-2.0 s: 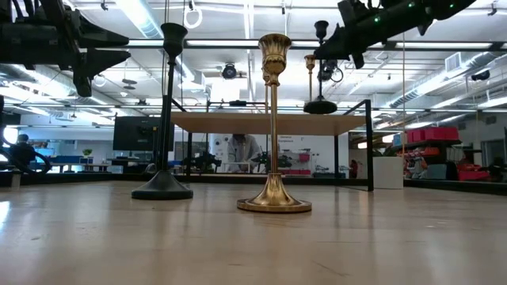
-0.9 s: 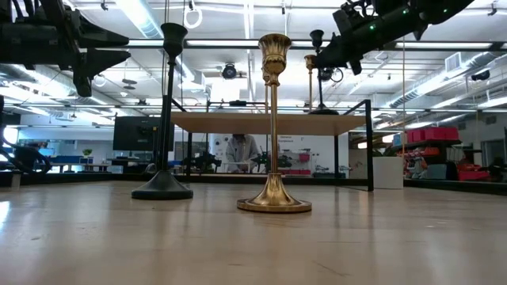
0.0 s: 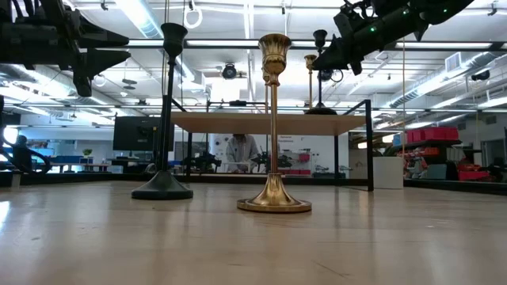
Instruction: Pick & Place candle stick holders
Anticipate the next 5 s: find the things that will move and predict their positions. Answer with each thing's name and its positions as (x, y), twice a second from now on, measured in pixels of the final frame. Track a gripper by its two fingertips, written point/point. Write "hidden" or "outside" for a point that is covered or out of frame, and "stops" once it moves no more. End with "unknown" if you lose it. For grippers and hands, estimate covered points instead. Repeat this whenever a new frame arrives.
robot's right gripper: (311, 67)/(312, 68) (313, 61)/(314, 62) (313, 60)/(313, 61) (312, 58)/(314, 63) (320, 51)/(323, 59) (364, 35)/(359, 48) outside outside/(401, 0) (369, 59)/(345, 80) (313, 86)/(303, 102) (271, 87)/(271, 102)

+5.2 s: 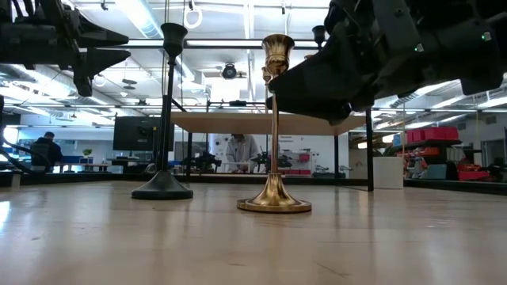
gold candlestick holder: (275, 123) (274, 123) (268, 116) (275, 62) hidden hidden hidden hidden hidden hidden hidden
robot's left gripper: (132, 54)/(130, 41) (132, 54)/(130, 41) (132, 54)/(130, 41) (131, 47)/(128, 33) (141, 6)/outside outside outside outside outside outside outside
robot's right gripper: (268, 89)/(268, 103) (269, 96)/(269, 98) (261, 82)/(261, 82) (268, 42)/(268, 42) outside outside outside outside stops

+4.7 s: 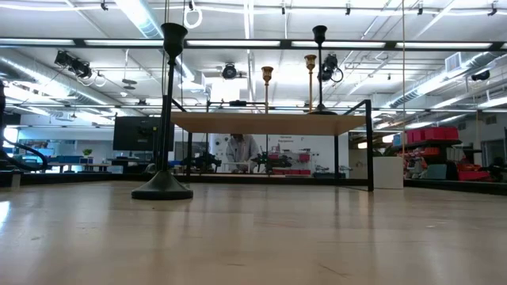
gold candlestick holder: hidden hidden hidden (253, 2) (234, 14) (226, 28) (223, 47) (218, 68) (215, 84) (215, 93) (215, 96)
robot's left gripper: outside outside outside outside outside (236, 28)/(237, 27) (234, 49)/(234, 49) (221, 69)/(222, 68) (224, 85)/(224, 85) (223, 96)/(223, 96) (222, 97)/(223, 95)
robot's right gripper: outside outside outside outside outside outside outside/(392, 9) outside outside stops

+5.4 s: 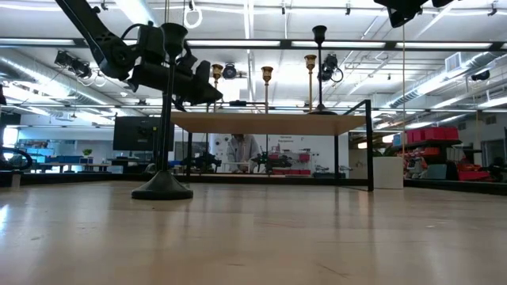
robot's left gripper: (221, 97)/(224, 95) (219, 93)/(226, 87) (204, 82)/(210, 75) (180, 41)/(175, 24) (158, 1)/outside (165, 36)/(150, 12) (167, 62)/(160, 45) (182, 89)/(182, 78) (189, 96)/(192, 87) (189, 94)/(191, 90) (190, 92)/(191, 92)

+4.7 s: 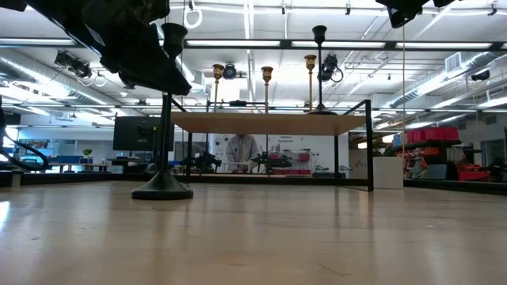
black candlestick holder: (167, 112) (179, 93) (209, 48) (227, 32) (250, 41) (265, 58) (272, 70) stops
robot's left gripper: (190, 93)/(191, 90) (191, 91)/(191, 90) (225, 18)/(225, 17) outside (256, 19)/(257, 19) (274, 39)/(275, 39) (281, 60)/(281, 60) (280, 61)/(281, 61) (280, 61)/(281, 60) (281, 61)/(283, 59) (272, 70)/(281, 63)
robot's right gripper: outside outside outside outside outside outside/(373, 3) outside/(371, 5) stops

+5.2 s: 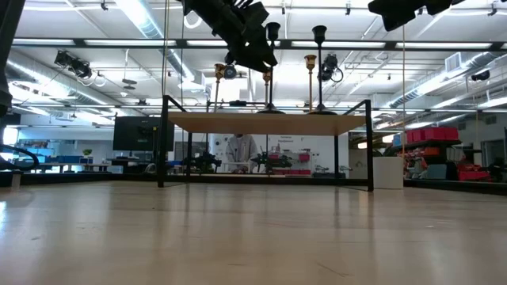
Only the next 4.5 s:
robot's left gripper: (268, 71)/(277, 64) (238, 67)/(243, 59) (174, 35)/(171, 15) (106, 29)/(92, 4) (38, 57)/outside outside outside outside outside outside
robot's right gripper: outside/(372, 8) outside/(372, 9) outside/(372, 7) outside/(370, 2) outside outside outside stops

